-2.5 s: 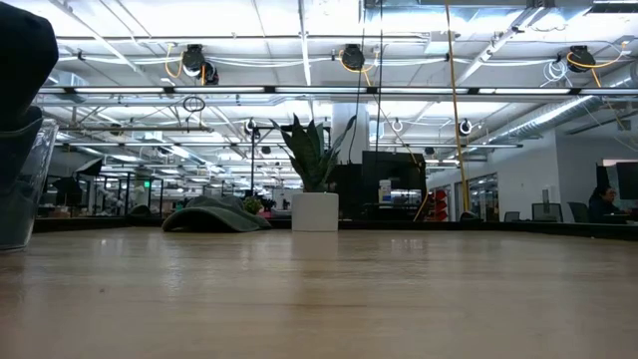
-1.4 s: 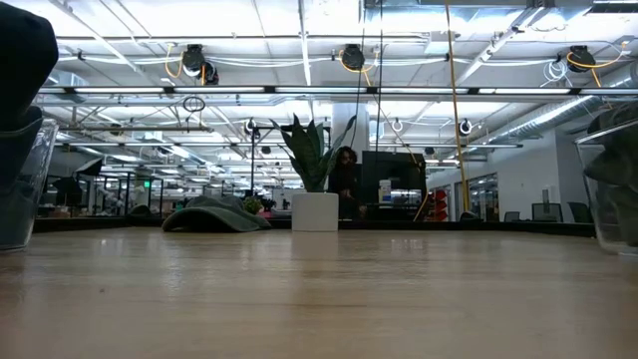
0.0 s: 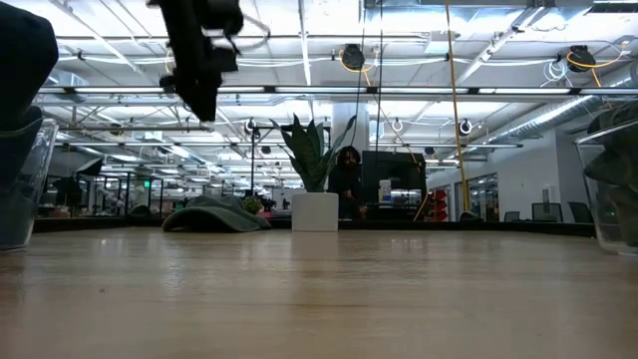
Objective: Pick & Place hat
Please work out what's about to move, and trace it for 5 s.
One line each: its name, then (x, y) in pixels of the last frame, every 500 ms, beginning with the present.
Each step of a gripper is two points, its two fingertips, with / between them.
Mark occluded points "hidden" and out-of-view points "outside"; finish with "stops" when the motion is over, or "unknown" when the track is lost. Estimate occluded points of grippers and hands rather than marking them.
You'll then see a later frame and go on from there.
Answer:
olive green baseball cap: (215, 214) (215, 214) (215, 214) (215, 215) (214, 215) (213, 215) (217, 184) (238, 88) (262, 12) (261, 4) (259, 3)
robot's left gripper: (209, 119)/(216, 118) (215, 190)/(237, 188) (211, 195)/(230, 193) (229, 192)/(244, 191) (223, 209)/(240, 213) (226, 210)/(231, 212) (236, 180)/(236, 180) (250, 68)/(250, 68) outside outside outside

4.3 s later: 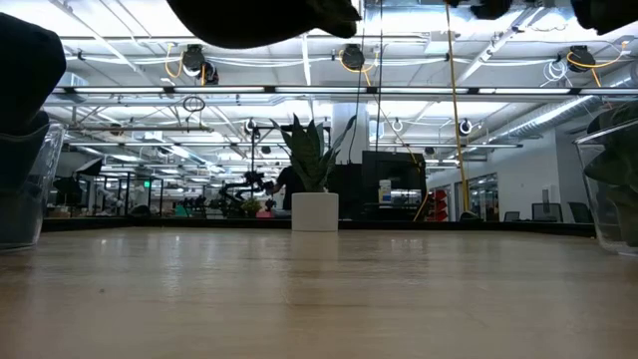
olive green baseball cap: (262, 5) (260, 3) (259, 4) (262, 4) (280, 2) hidden hidden hidden hidden hidden hidden

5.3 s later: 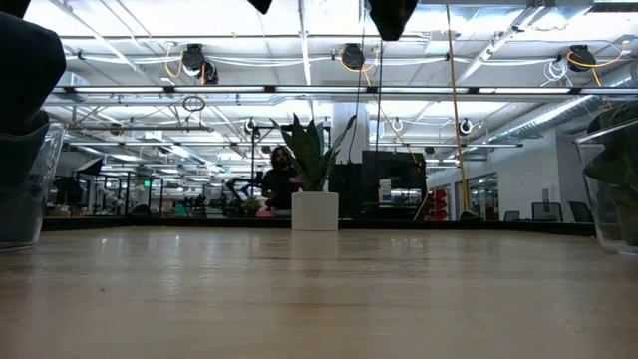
olive green baseball cap: hidden hidden hidden hidden hidden hidden hidden (467, 12) (457, 20) (442, 32) (411, 26)
robot's left gripper: outside outside outside outside outside outside outside outside (434, 35)/(434, 34) (421, 63)/(421, 63) (394, 52)/(394, 52)

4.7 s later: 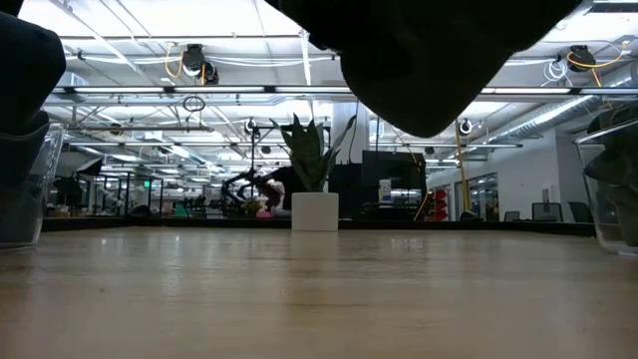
olive green baseball cap: (427, 32) (401, 22) (401, 18) (428, 10) (557, 2) hidden hidden hidden hidden hidden (622, 128)
robot's left gripper: (412, 63)/(412, 63) (388, 36)/(388, 35) (385, 24)/(385, 23) (384, 26)/(384, 20) (371, 11)/(368, 2) (356, 32)/(354, 24) stops

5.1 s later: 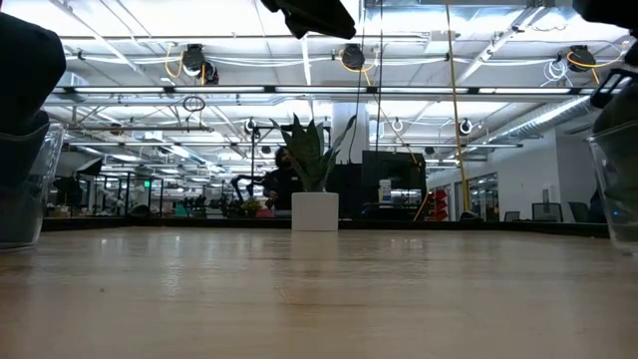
olive green baseball cap: (622, 128) (616, 140) (618, 143) (621, 141) stops
robot's left gripper: (355, 33)/(354, 25) (355, 33)/(354, 25) (355, 33)/(354, 25) (355, 33)/(354, 25) (352, 36)/(350, 29) (349, 24)/(347, 16) outside outside (175, 6)/outside (157, 23)/(148, 15) (143, 31)/(134, 23)
robot's right gripper: outside outside outside outside outside outside/(603, 17) outside outside outside/(510, 13) (516, 33)/(503, 51) (491, 59)/(485, 72)

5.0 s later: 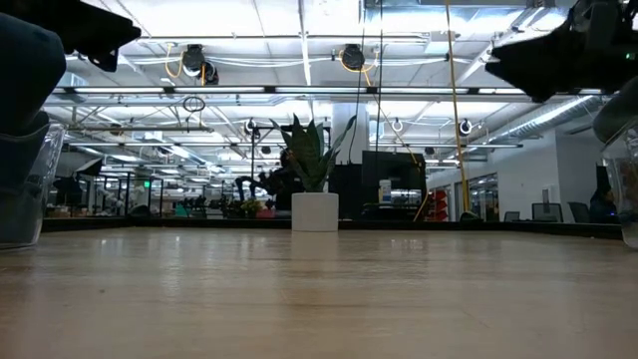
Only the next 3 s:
robot's left gripper: (143, 31)/(134, 23) (138, 36)/(129, 28) (155, 83)/(147, 76) (156, 88)/(148, 82) stops
robot's right gripper: (491, 59)/(485, 72) (493, 58)/(486, 71) (492, 63)/(485, 75) (494, 70)/(485, 81) stops

